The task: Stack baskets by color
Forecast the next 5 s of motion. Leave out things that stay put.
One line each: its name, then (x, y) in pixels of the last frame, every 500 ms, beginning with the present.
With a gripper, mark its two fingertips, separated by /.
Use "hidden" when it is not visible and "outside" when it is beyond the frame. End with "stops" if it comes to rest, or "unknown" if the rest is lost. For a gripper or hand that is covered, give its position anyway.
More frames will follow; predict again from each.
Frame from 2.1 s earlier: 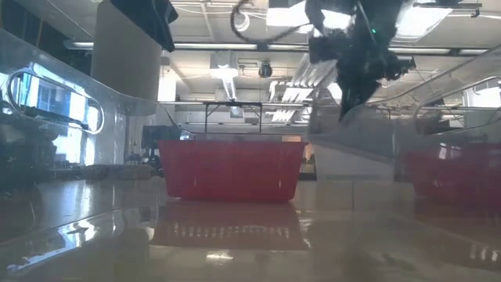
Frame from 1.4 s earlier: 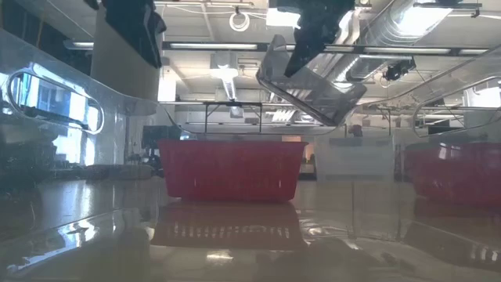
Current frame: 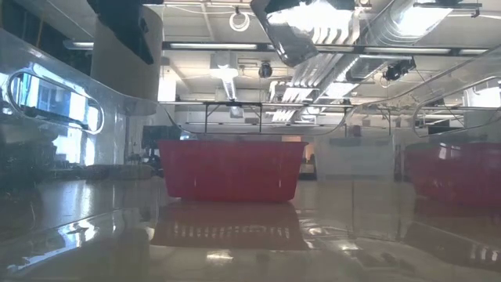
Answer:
gray plastic basket: (296, 25) (261, 56) (250, 91) (254, 113) (258, 122) (263, 127) (264, 133) (264, 140) (264, 146) stops
robot's left gripper: (152, 64)/(150, 61) (151, 64)/(149, 60) (151, 64)/(149, 60) (151, 64)/(149, 60) (151, 64)/(149, 60) (151, 64)/(149, 60) (151, 64)/(149, 60) (151, 64)/(149, 60) (151, 64)/(149, 60) (150, 64)/(148, 60) (144, 60)/(143, 51)
robot's right gripper: (264, 7)/(264, 7) (236, 48)/(236, 48) (228, 82)/(228, 82) (233, 109)/(233, 109) (239, 120)/(239, 120) (249, 124)/(249, 124) (254, 138)/(254, 138) (254, 139)/(254, 138) (254, 126)/(252, 123) (260, 100)/(261, 100) (294, 101)/(294, 98)

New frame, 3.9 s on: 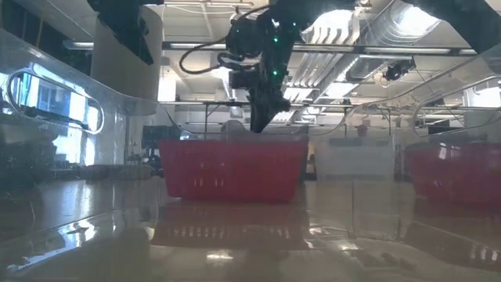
robot's left gripper: (151, 64)/(149, 60) (151, 64)/(148, 60) (146, 61)/(144, 54) (136, 46)/(134, 34) outside outside (187, 49)/(174, 31) (188, 91)/(176, 81) (186, 114)/(174, 109) (182, 119)/(168, 112) (191, 123)/(179, 115)
robot's right gripper: (254, 133)/(252, 129) (257, 101)/(258, 100) (283, 101)/(283, 100) (298, 93)/(299, 90) (302, 71)/(304, 69) (302, 57)/(306, 55) (300, 56)/(304, 55) (298, 56)/(302, 55) stops

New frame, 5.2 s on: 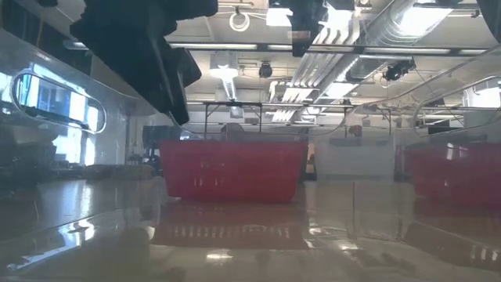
clear plastic bin: (253, 168) (222, 162) (168, 157) (141, 113) (134, 68) (142, 53) (157, 56) (178, 81) (191, 93) (203, 87) (212, 81)
robot's left gripper: (185, 124)/(172, 114) (184, 164)/(170, 162) (153, 171)/(152, 171) (146, 129)/(146, 129) (154, 88)/(154, 88) (173, 78)/(173, 78) (177, 71)/(177, 71) (174, 81)/(174, 81) (172, 83)/(172, 83) (177, 79)/(177, 79) (182, 76)/(182, 76)
robot's right gripper: (295, 56)/(300, 56) (296, 56)/(300, 56) (296, 55)/(300, 57) (285, 45)/(289, 49) (287, 32)/(290, 37) (304, 46)/(310, 45) (318, 80)/(322, 76) (304, 91)/(309, 86) (287, 83)/(294, 81) (264, 55)/(271, 55) (246, 44)/(254, 48)

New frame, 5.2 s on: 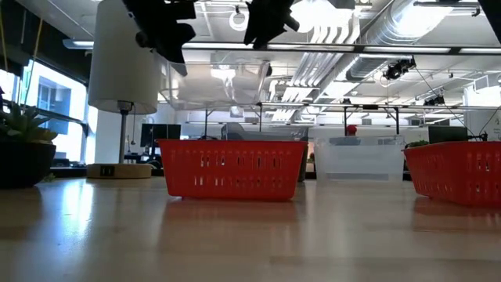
clear plastic bin: (214, 80) (224, 69) (230, 68) (236, 67) (258, 74) (286, 92) (310, 96) (337, 83) (348, 80) (354, 91) (358, 115)
robot's left gripper: (185, 74)/(185, 74) (199, 63)/(199, 63) (205, 57)/(205, 57) (209, 56)/(213, 56) (214, 51)/(219, 50) (206, 30)/(211, 26) (201, 24)/(205, 20) (199, 30)/(203, 27) (200, 30)/(203, 27) (202, 26)/(206, 23) (202, 26)/(206, 23)
robot's right gripper: (245, 43)/(253, 47) (246, 44)/(254, 48) (261, 56)/(261, 57) (264, 58)/(264, 58) (274, 62)/(274, 62) (292, 72)/(292, 72) (314, 74)/(314, 74) (350, 64)/(350, 64) (371, 67)/(371, 67) (385, 88)/(385, 88) (395, 103)/(395, 103)

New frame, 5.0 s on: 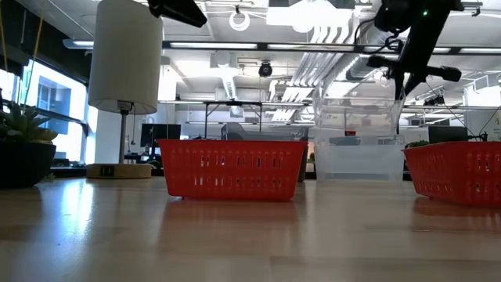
clear plastic bin: (358, 115) (362, 128) (366, 141) (368, 142) (368, 142) (368, 142) (366, 140) stops
frosted white plastic bin: (358, 158) (361, 158) stops
robot's left gripper: (202, 26)/(206, 23) (201, 27)/(205, 25) (200, 29)/(204, 26) (198, 32)/(201, 30) (197, 33)/(200, 31) (197, 33)/(200, 31) (197, 34)/(199, 32) (197, 34)/(199, 32) (196, 34)/(200, 31) (195, 35)/(200, 31) (190, 41)/(195, 36)
robot's right gripper: (395, 103)/(395, 103) (403, 112)/(403, 112) (405, 126)/(405, 126) (407, 131)/(407, 131) (404, 132)/(412, 130) (402, 130)/(412, 128) (396, 112)/(406, 112) (393, 101)/(403, 101) (379, 95)/(387, 95) (357, 86)/(362, 87) (359, 93)/(361, 94)

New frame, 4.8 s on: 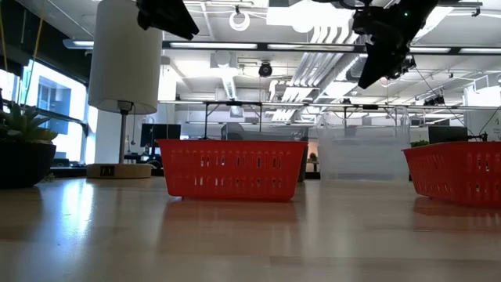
robot's right gripper: (359, 86)/(361, 88) (357, 116)/(359, 114) (356, 132)/(359, 128) (358, 132)/(358, 131) (360, 122)/(360, 122) (360, 114)/(360, 114) (358, 114)/(360, 113) (359, 103)/(364, 103) (393, 88)/(392, 94) (447, 68)/(439, 80) outside

